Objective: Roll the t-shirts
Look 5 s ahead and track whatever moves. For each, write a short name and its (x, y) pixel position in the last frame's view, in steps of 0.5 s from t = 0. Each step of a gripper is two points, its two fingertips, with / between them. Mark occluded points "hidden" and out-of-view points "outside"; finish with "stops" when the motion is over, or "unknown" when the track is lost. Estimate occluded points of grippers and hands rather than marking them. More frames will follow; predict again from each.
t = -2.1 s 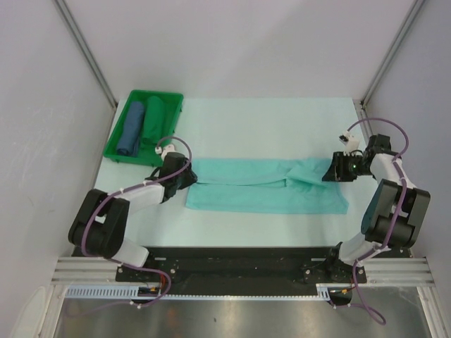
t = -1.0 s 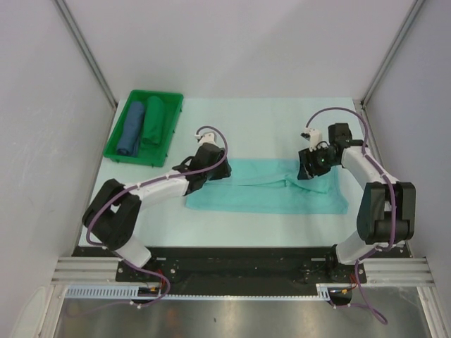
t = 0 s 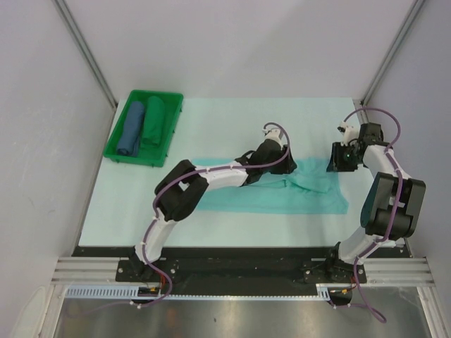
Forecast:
robot's left gripper: (286, 166)/(297, 166) (295, 170)/(305, 171) (300, 177)/(303, 177) (290, 188)/(295, 189) (292, 181)/(300, 182) (305, 172)/(309, 173) (295, 190)/(296, 190) (297, 182)/(299, 182) (300, 163)/(301, 163) (292, 176)/(293, 176) (291, 171)/(292, 171)
robot's right gripper: (328, 170)/(333, 170) (325, 176)/(330, 176) (326, 178)/(326, 178) (323, 183)/(323, 183) (319, 196)/(321, 195) (323, 192)/(325, 191) (320, 174)/(322, 174) (327, 166)/(329, 166) (314, 166)/(315, 166) (320, 160)/(322, 161) (328, 165)/(330, 166)

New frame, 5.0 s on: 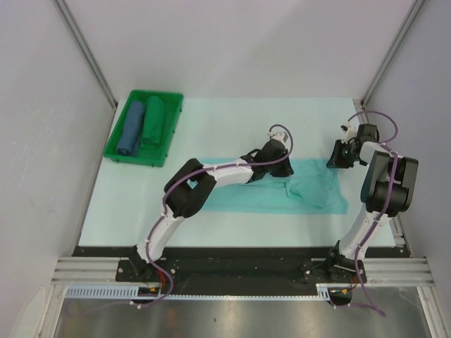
teal t-shirt: (266, 186) (266, 186) (266, 186) (271, 181) (280, 171) (279, 169) (277, 169) (281, 166) (287, 160) (290, 158) (290, 158)
robot's left gripper: (291, 172)/(292, 172) (243, 163)/(254, 161) (216, 177)/(227, 173) (210, 174)/(221, 170) (208, 174)/(221, 169) (205, 193)/(219, 186) (212, 201)/(224, 194) (214, 201)/(226, 195) (218, 186)/(232, 180) (220, 183)/(232, 177) (221, 182)/(231, 176)
robot's right gripper: (328, 165)/(330, 166) (336, 172)/(350, 174) (325, 183)/(339, 185) (335, 184)/(335, 184) (336, 144)/(336, 144) (324, 137)/(340, 136) (337, 154)/(351, 156) (345, 143)/(345, 143) (341, 138)/(356, 140) (292, 171)/(302, 166) (259, 198)/(265, 191)

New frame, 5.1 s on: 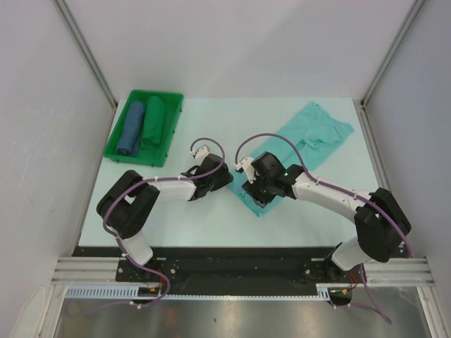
robot's left gripper: (221, 182)/(231, 176) (221, 181)/(230, 176) (222, 179)/(229, 175) (218, 181)/(226, 176) (222, 178)/(223, 177) (226, 181)/(226, 180) (237, 167)/(238, 166) (247, 159)/(248, 159) (247, 158)/(253, 156) (237, 156)/(246, 153) (250, 167)/(252, 166)
robot's right gripper: (257, 202)/(263, 195) (257, 217)/(262, 210) (259, 217)/(261, 214) (259, 215)/(260, 215) (259, 214)/(260, 214) (261, 204)/(261, 204) (271, 197)/(271, 197) (282, 192)/(282, 192) (285, 187)/(288, 185) (285, 180)/(291, 177) (277, 185)/(283, 180)

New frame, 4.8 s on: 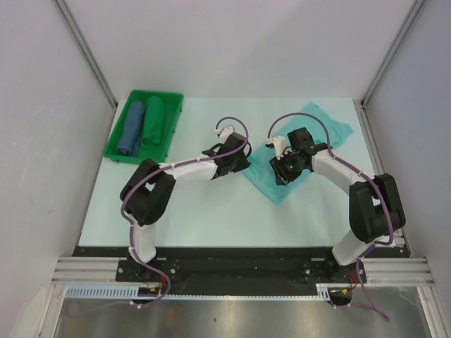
robot's left gripper: (245, 164)/(248, 163) (258, 161)/(260, 161) (254, 158)/(261, 155) (245, 154)/(254, 152) (249, 152)/(258, 152) (250, 154)/(257, 154) (253, 157)/(256, 157) (253, 156)/(253, 156) (253, 146)/(253, 146) (248, 150)/(258, 150) (231, 161)/(243, 157)
robot's right gripper: (277, 183)/(283, 179) (279, 185)/(283, 183) (287, 181)/(287, 181) (284, 184)/(289, 181) (285, 186)/(290, 182) (284, 186)/(289, 182) (283, 190)/(287, 187) (287, 186)/(287, 186) (291, 182)/(291, 182) (289, 186)/(293, 184) (275, 173)/(281, 169)

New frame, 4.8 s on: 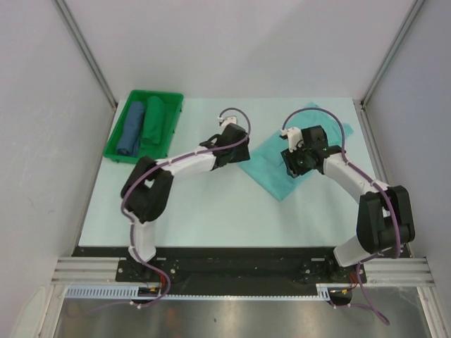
teal t-shirt: (297, 150) (297, 150) (297, 150) (297, 150) (297, 150) (297, 150) (297, 150) (297, 150) (297, 150) (291, 154) (285, 157)
robot's left gripper: (234, 157)/(247, 155) (236, 173)/(245, 168) (242, 171)/(250, 165) (241, 170)/(248, 164) (243, 168)/(248, 165) (244, 168)/(245, 167) (242, 168)/(247, 164) (238, 167)/(244, 162) (237, 165)/(240, 162) (231, 169)/(231, 169) (223, 175)/(223, 175)
robot's right gripper: (288, 173)/(295, 169) (270, 176)/(273, 173) (272, 177)/(276, 175) (268, 177)/(271, 175) (271, 175)/(274, 173) (269, 196)/(276, 189) (273, 198)/(279, 191) (273, 198)/(278, 192) (277, 196)/(279, 194) (271, 200)/(271, 200) (266, 210)/(272, 200)

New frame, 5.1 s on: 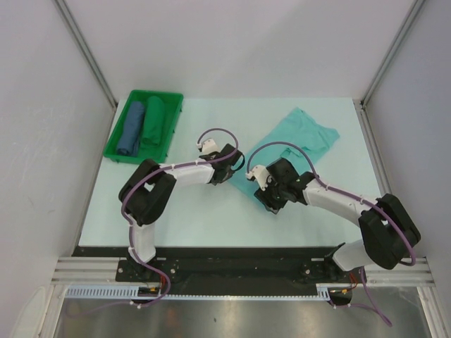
robot's left gripper: (222, 175)/(224, 174) (220, 177)/(227, 171) (221, 176)/(227, 172) (223, 175)/(226, 173) (224, 175)/(224, 175) (226, 169)/(231, 166) (223, 180)/(230, 174) (231, 177)/(231, 177) (236, 168)/(236, 168) (239, 168)/(239, 168) (228, 181)/(229, 180)
robot's right gripper: (267, 209)/(273, 200) (262, 214)/(266, 206) (266, 207)/(267, 205) (267, 203)/(267, 203) (269, 202)/(269, 202) (273, 202)/(273, 202) (272, 203)/(272, 203) (273, 204)/(273, 204) (275, 201)/(275, 201) (280, 200)/(280, 200) (276, 204)/(276, 204)

